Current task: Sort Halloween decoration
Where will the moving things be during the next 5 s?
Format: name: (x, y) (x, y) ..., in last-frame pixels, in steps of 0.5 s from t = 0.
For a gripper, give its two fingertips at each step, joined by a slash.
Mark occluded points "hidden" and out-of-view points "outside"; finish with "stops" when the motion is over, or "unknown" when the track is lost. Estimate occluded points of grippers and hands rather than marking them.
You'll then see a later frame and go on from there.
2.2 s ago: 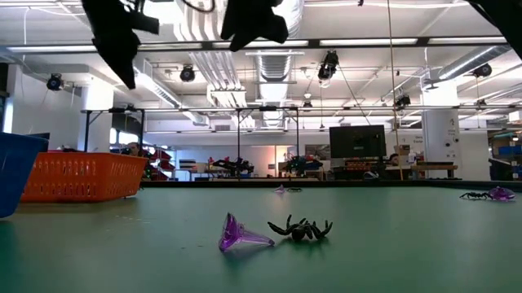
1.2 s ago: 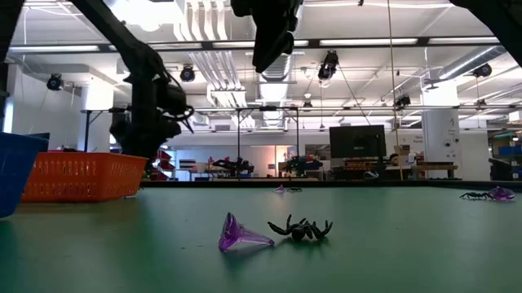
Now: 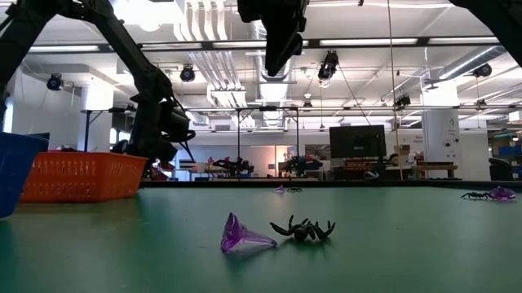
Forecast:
robot's left gripper: (130, 192)/(130, 192) (126, 167)/(126, 167) (150, 150)/(150, 150) (140, 179)/(144, 179) (133, 187)/(139, 188) (134, 190)/(134, 190) (123, 171)/(123, 171) (128, 123)/(128, 123) (43, 80)/(43, 80) outside outside
robot's right gripper: (270, 69)/(272, 75) (271, 68)/(273, 73) (273, 66)/(275, 70) (281, 67)/(282, 72) (282, 68)/(283, 72) (282, 68)/(283, 72) (284, 68)/(285, 72) (299, 69)/(300, 73) (300, 67)/(305, 72) (289, 63)/(296, 69) (298, 66)/(305, 71)

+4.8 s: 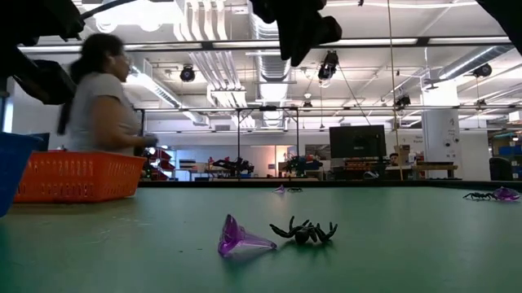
black toy spider: (480, 196) (480, 196) (480, 196) (480, 196) (480, 196) (480, 196) (484, 195) (485, 187) (502, 183) (509, 188) (501, 194)
purple plastic ring: (507, 195) (507, 195) (507, 195) (507, 195) (507, 195) (509, 195) (510, 195) (506, 191) (513, 187) (518, 189) (515, 193)
robot's right gripper: (289, 60)/(295, 66) (327, 85)/(336, 89) (361, 107)/(371, 105) (425, 146)/(441, 137) (466, 175)/(488, 170) (502, 198)/outside (514, 203)/outside (516, 193)/(517, 193) outside outside (520, 183)/outside

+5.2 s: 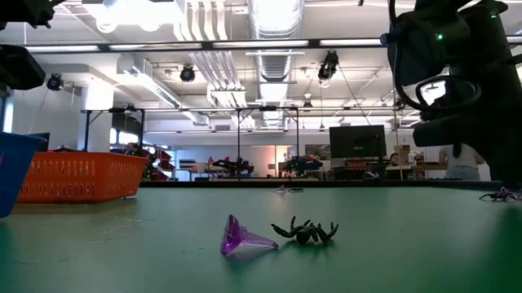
black toy spider: (498, 196) (494, 197) (458, 197) stops
purple plastic ring: (514, 195) (514, 195) (508, 189) (442, 157) (276, 112) (172, 113) (107, 122) hidden hidden hidden hidden
robot's left gripper: outside outside outside outside outside outside outside outside outside (1, 81)/outside (25, 85)/(18, 76)
robot's right gripper: (520, 183)/outside outside outside (452, 158)/(452, 158) (273, 115)/(274, 115) (173, 107)/(173, 107) (105, 119)/(106, 119) (110, 123)/(120, 132) (200, 129)/(210, 134) (255, 163)/(260, 164) (287, 190)/(291, 190)

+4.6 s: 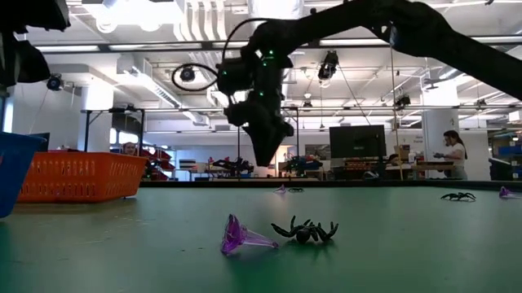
purple plastic ring: (280, 190) (285, 190) (285, 190) (257, 166) (178, 128) (136, 121) (107, 124) (97, 149) hidden hidden hidden
robot's left gripper: (2, 82)/outside (25, 85)/(18, 76) (26, 85)/(19, 76) (23, 90)/(16, 82) (22, 92)/(14, 84) (23, 92)/(14, 84) (23, 91)/(14, 84) (24, 97)/(12, 88) (45, 83)/(21, 62) (55, 84)/(29, 67) (88, 54)/(57, 21)
robot's right gripper: (260, 166)/(265, 167) (290, 193)/(293, 193) (292, 193)/(292, 193) (267, 167)/(267, 167) (178, 131)/(178, 131) (123, 93)/(123, 94) (109, 122)/(109, 122) (101, 111)/(113, 126) (201, 1)/(213, 25) (292, 15)/(303, 29) (302, 6)/(313, 17)

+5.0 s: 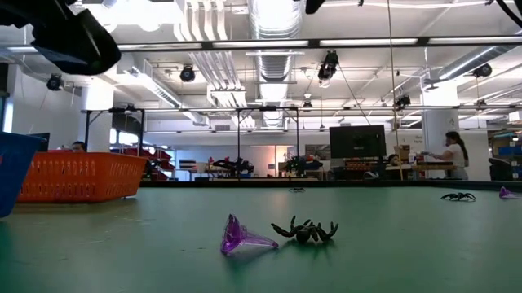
purple plastic ring: (245, 236) (245, 236) (245, 235) (247, 232) (252, 231) (246, 198) (188, 137) (90, 106) (75, 142) hidden hidden
robot's left gripper: (88, 54)/(57, 21) (141, 67)/(113, 29) (215, 111)/(204, 82) (228, 237)/(229, 242) (239, 241)/(240, 246) (227, 226)/(226, 226) (156, 134)/(156, 134) (82, 106)/(82, 106) (69, 143)/(69, 143) (63, 146)/(61, 145) (71, 135)/(65, 133)
robot's right gripper: (302, 6)/(313, 17) outside outside outside outside outside outside outside outside (301, 15)/(308, 28) (311, 100)/(319, 110)

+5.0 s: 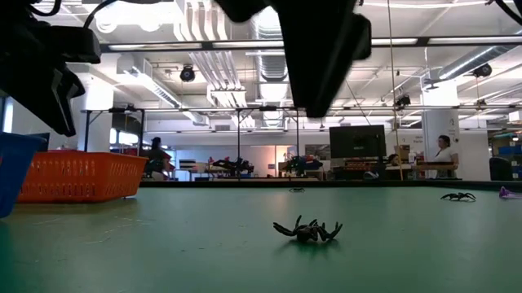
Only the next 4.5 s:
black toy spider: (308, 231) (308, 231) (312, 234) (323, 234) (228, 177) hidden hidden hidden hidden hidden
robot's left gripper: (71, 135)/(65, 133) (69, 135)/(64, 133) (63, 136)/(58, 133) (64, 136)/(58, 133) (70, 123)/(65, 119) (74, 114)/(69, 109) (74, 114)/(68, 109) (74, 114)/(68, 110) (74, 114)/(68, 110) (65, 120)/(59, 117)
robot's right gripper: (311, 100)/(319, 110) (288, 136)/(303, 148) (323, 231)/(336, 230) (336, 287)/(342, 285) (246, 185)/(246, 186) (38, 23)/(39, 24) outside outside outside/(21, 86) (290, 93)/(303, 97)

